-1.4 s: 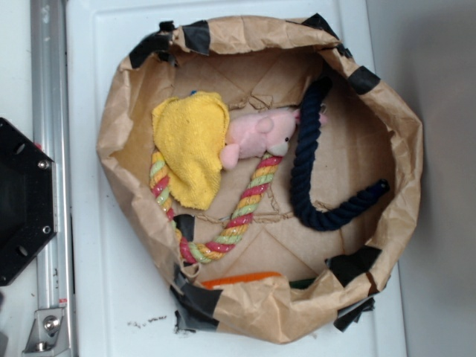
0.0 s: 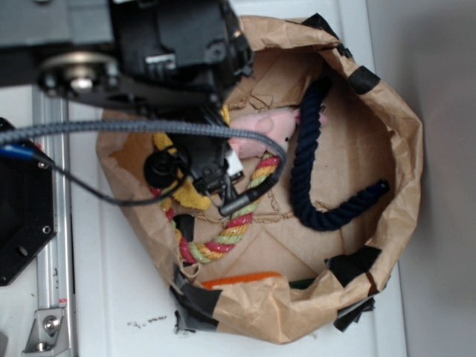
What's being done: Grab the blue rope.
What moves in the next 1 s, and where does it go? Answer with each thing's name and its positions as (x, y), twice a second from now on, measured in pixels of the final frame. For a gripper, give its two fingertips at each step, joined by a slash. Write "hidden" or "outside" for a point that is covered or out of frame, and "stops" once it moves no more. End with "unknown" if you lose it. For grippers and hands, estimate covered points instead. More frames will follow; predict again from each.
black robot gripper: (223, 192)/(207, 147) (305, 202)/(280, 141) (357, 226)/(326, 116)

